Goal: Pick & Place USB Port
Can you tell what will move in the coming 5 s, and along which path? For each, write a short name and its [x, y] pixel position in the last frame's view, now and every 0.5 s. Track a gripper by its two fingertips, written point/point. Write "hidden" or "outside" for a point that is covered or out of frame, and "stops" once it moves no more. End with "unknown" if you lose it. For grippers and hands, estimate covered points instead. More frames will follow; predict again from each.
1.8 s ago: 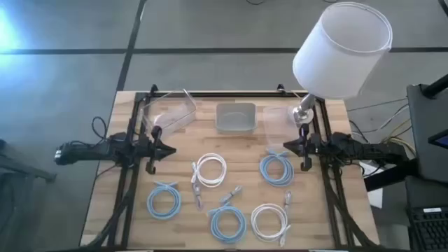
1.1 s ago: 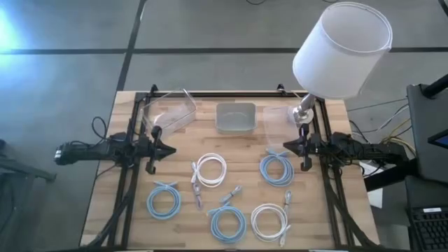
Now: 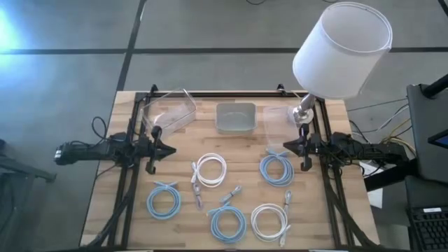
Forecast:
robot's left gripper: [176, 150]/[176, 151] [176, 150]/[176, 151] [176, 150]/[176, 151] [176, 150]/[176, 151] [176, 150]/[176, 151] [176, 150]/[176, 150] [176, 144]/[175, 147] [189, 140]/[189, 146] [205, 153]/[206, 158] [209, 156]/[210, 161] [212, 157]/[212, 158]
robot's right gripper: [283, 146]/[283, 144] [283, 146]/[283, 144] [283, 146]/[283, 144] [283, 146]/[283, 144] [284, 144]/[284, 143] [288, 140]/[288, 139] [296, 133]/[296, 124] [270, 138]/[271, 131] [259, 142]/[259, 135] [257, 144]/[257, 137] [257, 144]/[257, 138]

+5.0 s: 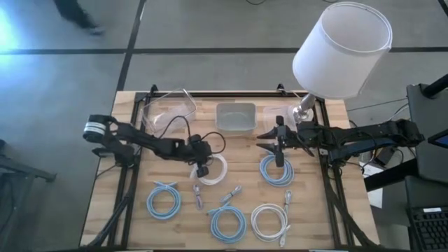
white coiled cable: [211, 169] [203, 142] [179, 107] [177, 108] [176, 111] stops
robot's left gripper: [212, 157]/[212, 158] [199, 128]/[200, 128] [169, 96]/[170, 97] [158, 96]/[158, 96] [165, 101]/[165, 102] [163, 101]/[166, 104] [161, 92]/[166, 97] [165, 103]/[169, 109] [178, 99]/[183, 105] [199, 127]/[201, 134] [202, 137]/[203, 144]
robot's right gripper: [257, 144]/[257, 138] [257, 144]/[257, 138] [257, 144]/[257, 138] [257, 145]/[257, 139] [257, 145]/[257, 139] [257, 144]/[257, 139] [257, 144]/[257, 139] [257, 144]/[257, 140] [257, 145]/[257, 140] [261, 167]/[259, 159] [268, 205]/[265, 197]

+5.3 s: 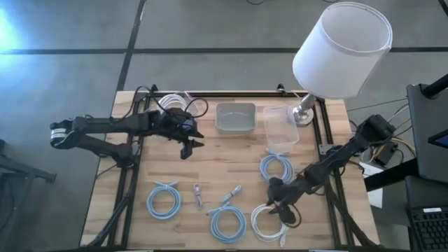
white coiled cable: [270, 223] [270, 223] [270, 222] [268, 216] [248, 183] [232, 157] [230, 156] [227, 156] [225, 156] [224, 157] [214, 153]
robot's left gripper: [203, 137]/[204, 143] [206, 135]/[206, 142] [206, 135]/[206, 142] [207, 133]/[208, 140] [214, 130]/[215, 137] [224, 129]/[225, 137] [231, 139]/[232, 146] [223, 141]/[224, 148] [222, 145]/[222, 145] [222, 145]/[222, 145] [208, 143]/[208, 143]
robot's right gripper: [268, 213]/[266, 206] [267, 211]/[266, 203] [267, 210]/[266, 204] [263, 199]/[263, 198] [249, 154]/[249, 152] [237, 144]/[238, 142] [232, 146]/[232, 145] [230, 146]/[230, 144] [229, 146]/[229, 145] [230, 151]/[231, 145] [231, 155]/[233, 147]

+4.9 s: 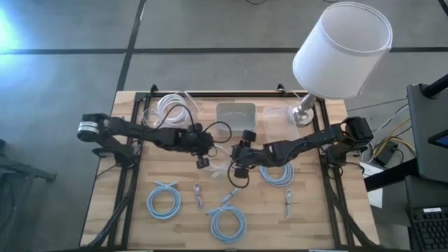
white coiled cable: [218, 159] [201, 131] [190, 122] [179, 112] [176, 109] stops
robot's left gripper: [211, 146]/[211, 147] [193, 120]/[193, 120] [167, 96]/[167, 97] [158, 98]/[159, 98] [164, 108]/[165, 108] [165, 111]/[165, 112] [163, 110]/[166, 113] [158, 107]/[165, 114] [161, 104]/[169, 111] [183, 114]/[189, 122] [201, 125]/[205, 134]
robot's right gripper: [230, 155]/[232, 147] [232, 155]/[234, 147] [232, 155]/[234, 147] [232, 155]/[234, 147] [232, 155]/[234, 147] [232, 155]/[234, 147] [232, 155]/[234, 147] [232, 155]/[234, 147] [233, 156]/[235, 147] [233, 162]/[234, 153] [233, 169]/[234, 161]

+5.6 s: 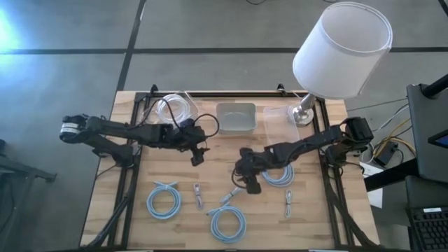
blue coiled cable: [277, 169] [277, 169] [277, 169] [277, 169] [276, 169] [275, 168] [274, 168] [269, 158] [256, 136] [244, 114] [243, 110]
robot's right gripper: [237, 181]/[236, 174] [239, 186]/[237, 178] [247, 186]/[245, 177] [262, 180]/[263, 173] [269, 179]/[272, 172] [268, 179]/[271, 172] [270, 179]/[272, 174] [264, 181]/[265, 180] [248, 158]/[248, 157] [236, 127]/[237, 125] [235, 125]/[235, 124]

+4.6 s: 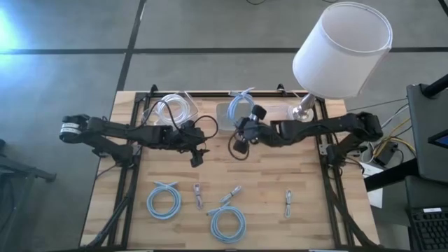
blue coiled cable: [242, 110] [243, 110] [245, 111] [244, 112] [242, 113] [237, 118] stops
robot's left gripper: [207, 139]/[209, 149] [207, 139]/[209, 149] [207, 139]/[210, 149] [208, 139]/[210, 149] [208, 139]/[210, 149] [208, 139]/[210, 149] [208, 141]/[210, 151] [208, 144]/[210, 154] [192, 172]/[191, 182] [163, 180]/[163, 190] [166, 183]/[167, 193]
robot's right gripper: [236, 125]/[237, 124] [236, 124]/[237, 123] [239, 123]/[240, 121] [239, 121]/[241, 118] [238, 121]/[241, 118] [235, 119]/[239, 113] [230, 143]/[231, 134] [237, 178]/[236, 168] [239, 184]/[237, 175] stops

